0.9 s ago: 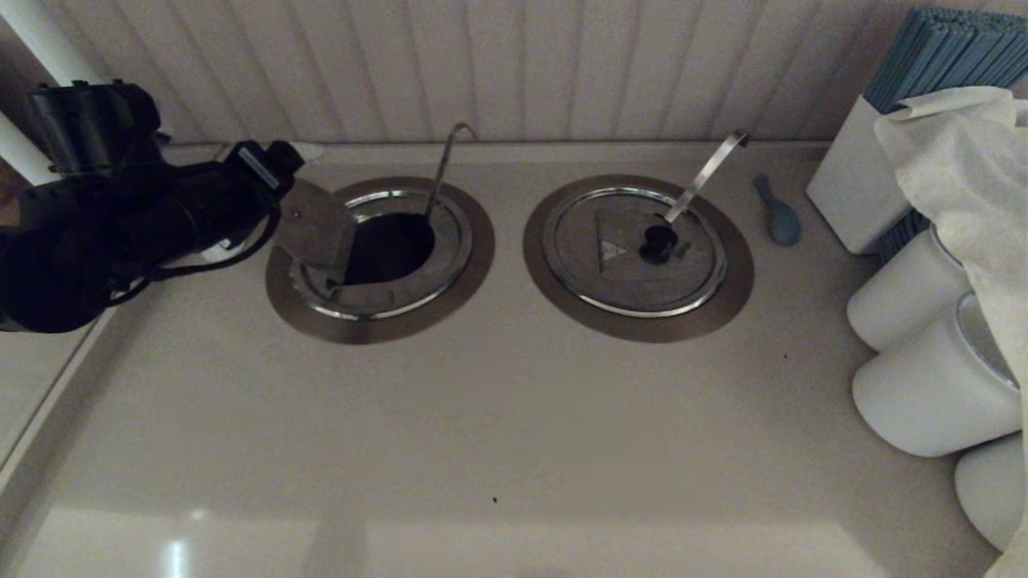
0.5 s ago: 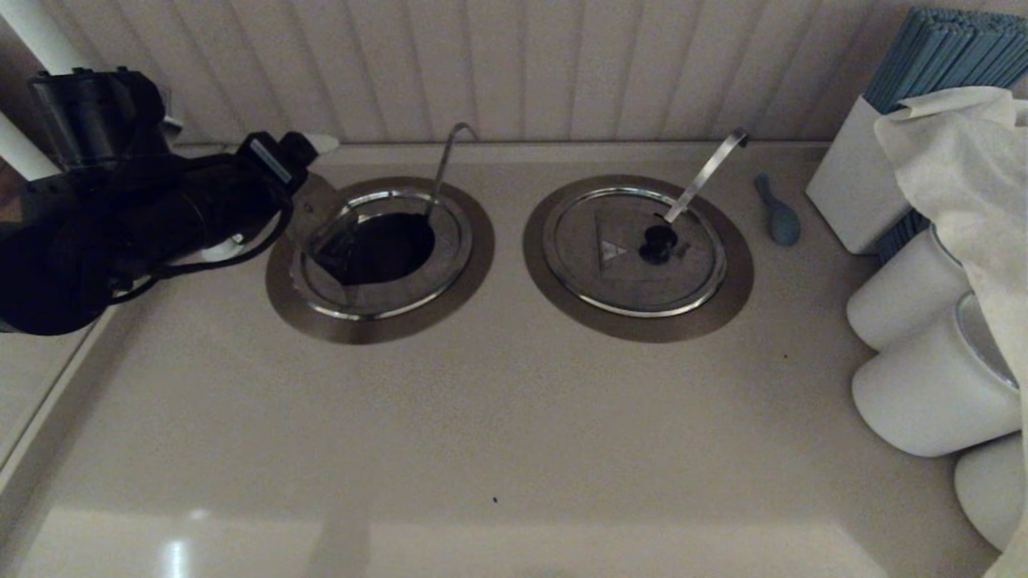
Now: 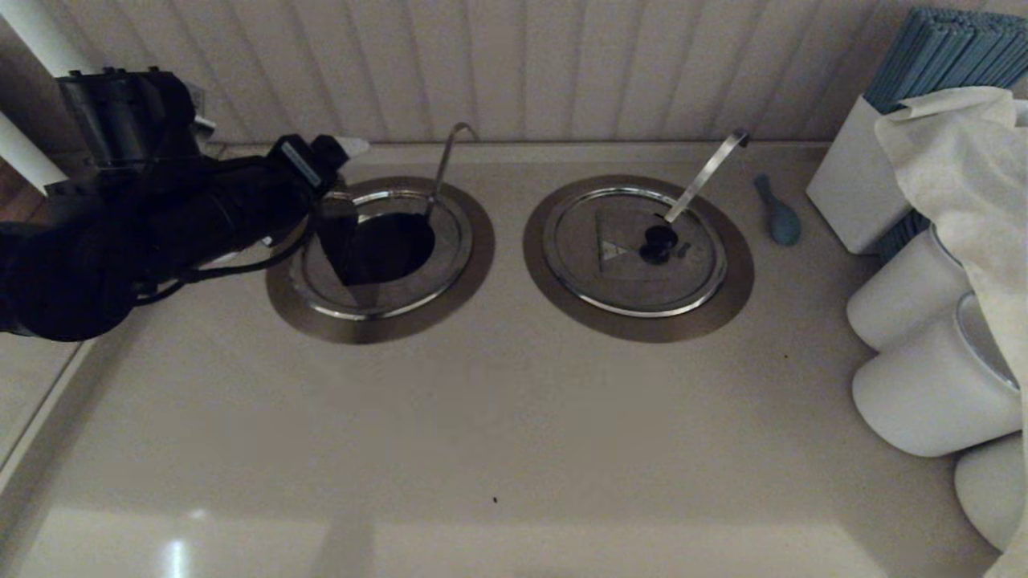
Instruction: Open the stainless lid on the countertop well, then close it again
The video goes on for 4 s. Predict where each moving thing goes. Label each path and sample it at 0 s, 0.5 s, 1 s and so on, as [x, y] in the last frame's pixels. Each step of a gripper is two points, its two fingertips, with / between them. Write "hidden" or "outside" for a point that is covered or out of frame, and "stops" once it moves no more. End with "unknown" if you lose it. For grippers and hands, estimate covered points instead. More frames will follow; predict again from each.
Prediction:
hinged stainless lid with black knob: [337, 228] [389, 243] [395, 250] stops
robot's left gripper: [318, 200]/[370, 146] [333, 204]/[387, 150] [324, 205]/[380, 153] [318, 200]/[392, 179] [306, 200]/[369, 197] [175, 194]/[178, 195] outside outside outside

